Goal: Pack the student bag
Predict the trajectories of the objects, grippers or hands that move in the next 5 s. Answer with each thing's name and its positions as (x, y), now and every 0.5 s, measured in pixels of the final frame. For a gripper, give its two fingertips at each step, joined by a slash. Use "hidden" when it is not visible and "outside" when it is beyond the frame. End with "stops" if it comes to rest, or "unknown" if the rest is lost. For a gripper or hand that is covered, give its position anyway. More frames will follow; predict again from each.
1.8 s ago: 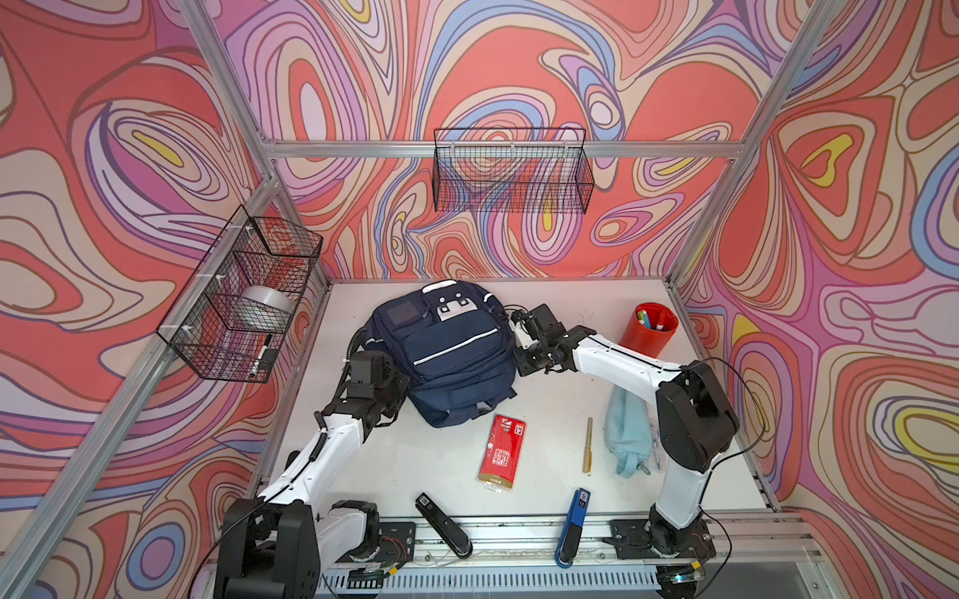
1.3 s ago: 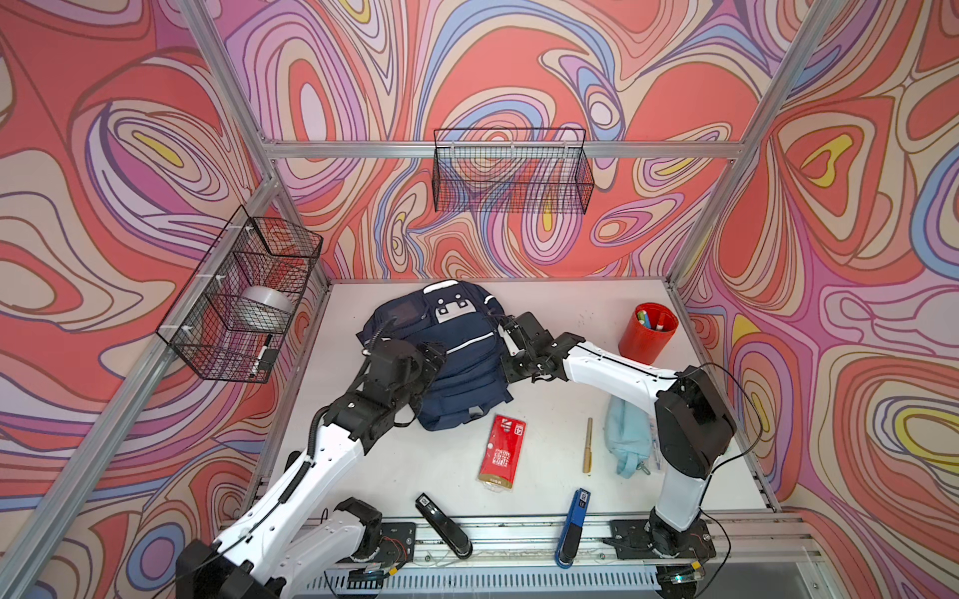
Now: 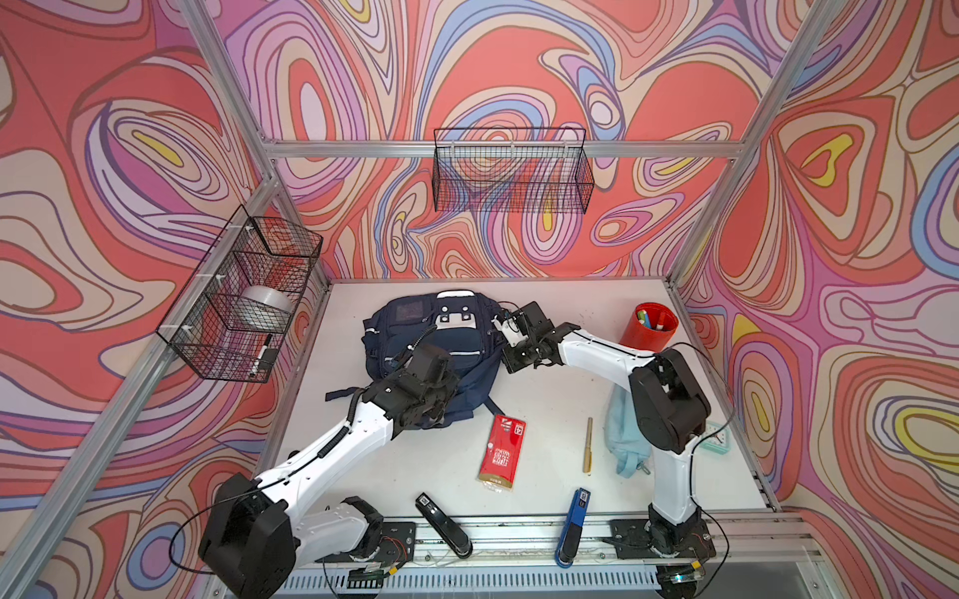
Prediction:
left gripper: (447, 392)/(453, 398) (441, 395)/(448, 401) (457, 343)/(463, 356) (441, 329)/(444, 344) (453, 334)/(454, 346) (456, 337)/(456, 349) (456, 334)/(456, 346) (456, 332)/(456, 344) (460, 330)/(460, 342) (461, 326)/(459, 337) (468, 319)/(464, 329)
right gripper: (502, 361)/(501, 353) (501, 359)/(499, 352) (517, 350)/(512, 338) (504, 340)/(501, 332) (496, 343)/(493, 336) (493, 344)/(490, 337) (495, 346)/(491, 339) (498, 350)/(494, 343) (496, 352)/(493, 345) (486, 359)/(487, 353) (484, 361)/(485, 355)

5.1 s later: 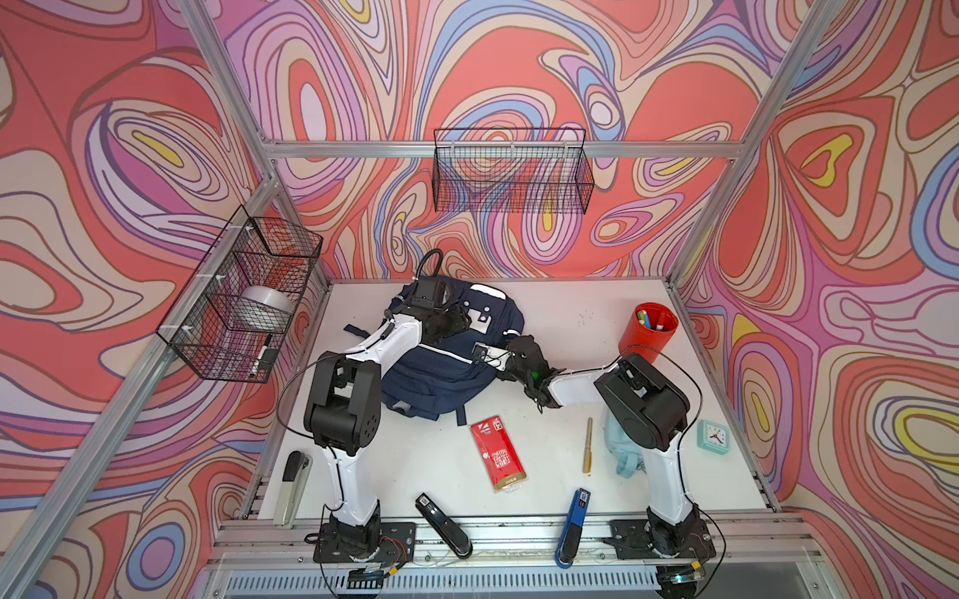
left gripper: (469, 317)/(466, 328) (468, 319)/(465, 330) (471, 322)/(468, 333) (472, 324)/(469, 334) (475, 325)/(472, 335) (476, 325)/(473, 335) (475, 325)/(472, 335) (474, 325)/(471, 335) (472, 320)/(469, 331) (424, 313)/(421, 323) (409, 337)/(405, 346)
right gripper: (484, 361)/(485, 355) (501, 352)/(501, 345) (515, 344)/(512, 337) (511, 345)/(508, 339) (508, 346)/(505, 340) (507, 349)/(504, 343) (505, 353)/(502, 347) (502, 356)/(499, 350) (490, 373)/(487, 367) (502, 359)/(499, 353) (502, 359)/(499, 353)

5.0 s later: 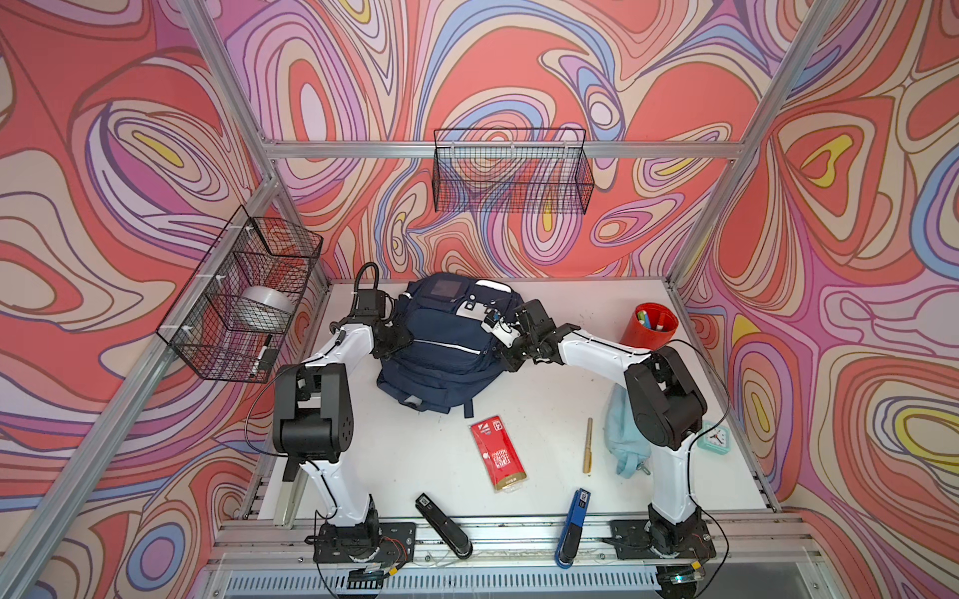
left gripper: (409, 337)/(405, 346) (412, 334)/(409, 341) (407, 334)/(405, 340) (403, 329)/(402, 335) (402, 328)/(401, 334) (396, 343)/(394, 349) (399, 353)/(397, 361) (423, 328)/(423, 343) (449, 343)/(440, 357) (452, 357)/(442, 367) (452, 358)/(445, 364)
right gripper: (502, 359)/(499, 353) (502, 358)/(500, 352) (500, 350)/(497, 344) (485, 374)/(482, 368) (488, 373)/(485, 367) (485, 370)/(482, 364) (494, 343)/(491, 337) (496, 350)/(493, 344) stops

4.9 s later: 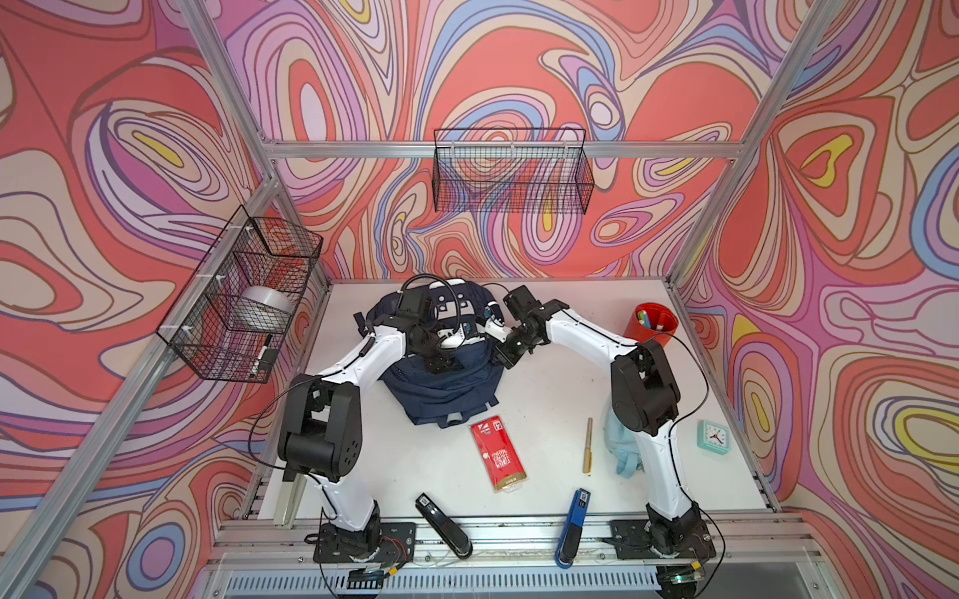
left gripper: (451, 362)/(444, 368) (458, 332)/(453, 337) (461, 327)/(455, 332) (447, 319)/(442, 325) (448, 320)/(444, 326) (451, 320)/(447, 326) (451, 317)/(448, 323) (456, 313)/(453, 319) (454, 313)/(451, 319) (449, 310)/(446, 316) (445, 310)/(442, 316)
right gripper: (498, 356)/(494, 350) (501, 353)/(498, 347) (491, 357)/(488, 351) (469, 366)/(466, 360) (469, 373)/(466, 367) (468, 378)/(465, 371) (439, 380)/(439, 373) (458, 375)/(457, 368) (436, 382)/(435, 374) (417, 380)/(418, 373) (408, 376)/(411, 369)

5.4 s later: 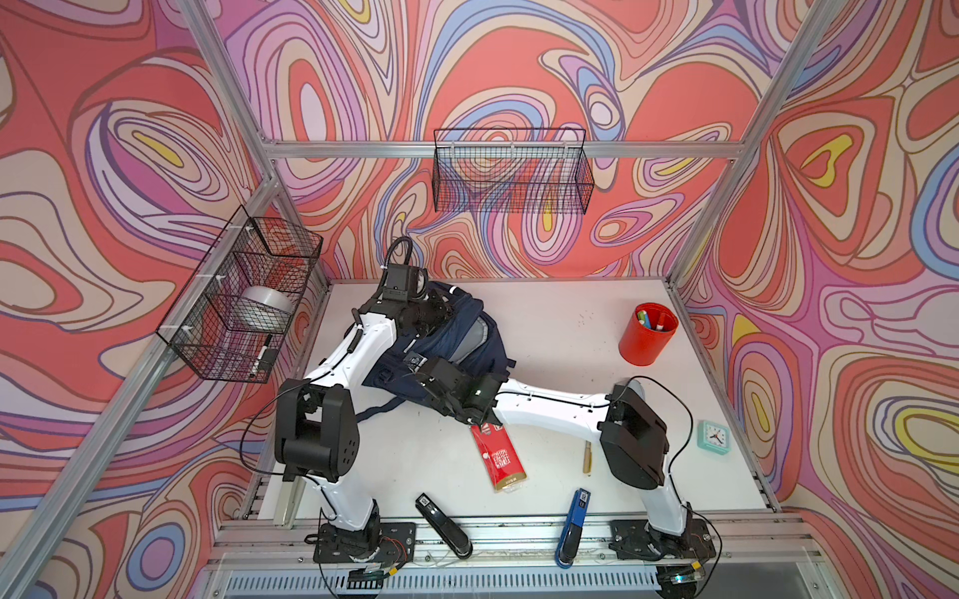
light blue pencil pouch: (629, 428) (629, 428) (629, 428) (629, 428) (629, 428) (629, 428) (629, 428) (629, 428) (629, 428) (629, 427) (621, 411)
left gripper: (448, 310)/(445, 316) (444, 314)/(441, 320) (445, 312)/(442, 318) (447, 309)/(444, 315) (456, 314)/(453, 322) (471, 324)/(467, 335) (482, 337)/(476, 350) (489, 349)/(481, 364) (489, 349)/(481, 364) (487, 354)/(478, 368) (495, 365)/(486, 374)
right gripper: (414, 376)/(418, 370) (390, 383)/(394, 376) (381, 400)/(388, 392) (373, 417)/(382, 408) (445, 396)/(449, 383) (557, 388)/(566, 385) (608, 397)/(622, 402) (619, 396)/(634, 404) (622, 387)/(633, 392) (623, 382)/(631, 385) (624, 365)/(628, 363)

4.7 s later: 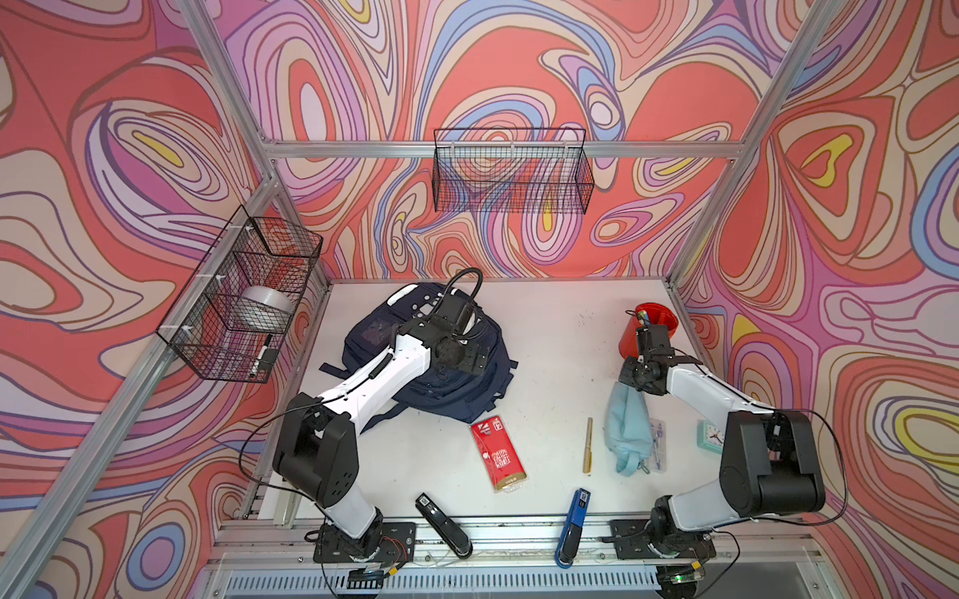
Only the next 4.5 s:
navy blue backpack: (430, 353) (430, 353) (436, 353) (443, 357) (444, 359) (445, 361) (447, 364) stops
light blue pencil pouch: (629, 427) (616, 400) (590, 376) (582, 371) (582, 379) (576, 378) (548, 361) (510, 352) (499, 359) (496, 355)
left gripper: (485, 358)/(477, 371) (502, 370)/(493, 376) (494, 357)/(488, 361) (499, 357)/(492, 360) (505, 351)/(498, 355) (499, 345)/(493, 348) (486, 320)/(480, 323) (479, 311)/(473, 316) (475, 303)/(469, 307) (475, 301)/(469, 305)
right gripper: (623, 380)/(629, 383) (625, 355)/(626, 349) (599, 330)/(601, 324) (587, 323)/(589, 317) (587, 331)/(588, 325) (580, 330)/(582, 324) (555, 313)/(556, 307) (518, 306)/(519, 300) (498, 317)/(500, 310) (494, 316)/(496, 308)

